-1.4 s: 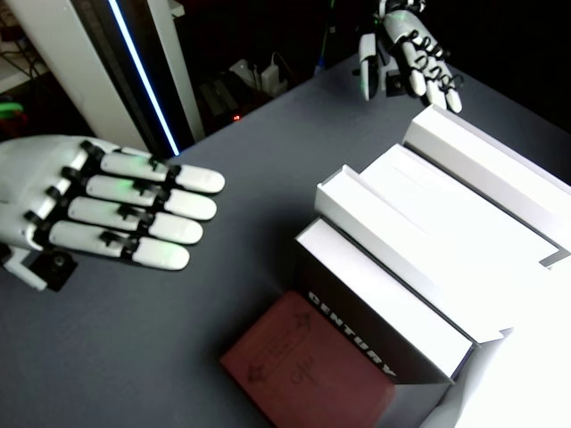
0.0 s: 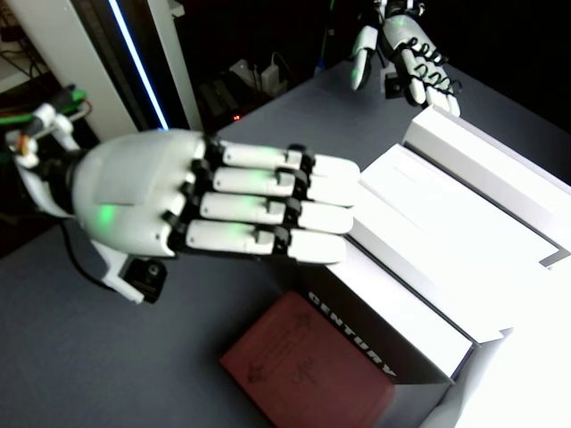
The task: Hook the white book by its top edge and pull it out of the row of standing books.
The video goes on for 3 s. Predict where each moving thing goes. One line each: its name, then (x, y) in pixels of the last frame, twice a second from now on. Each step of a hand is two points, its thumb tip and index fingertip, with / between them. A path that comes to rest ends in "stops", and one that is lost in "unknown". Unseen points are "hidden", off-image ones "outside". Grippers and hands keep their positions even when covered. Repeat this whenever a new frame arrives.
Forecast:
white book with dark cover panel: (401, 275) (401, 275) (365, 233) (340, 225) (327, 243) stops
left robot hand: (260, 169)/(357, 171) (282, 162)/(360, 175) (253, 128)/(322, 137) (222, 117)/(273, 134) (191, 130)/(222, 158) (162, 142)/(194, 164) (145, 149)/(178, 168)
right robot hand: (355, 87)/(420, 102) (358, 89)/(426, 104) (361, 87)/(431, 99) (361, 84)/(432, 93) (362, 82)/(434, 88) (363, 78)/(435, 79) (363, 75)/(435, 74)

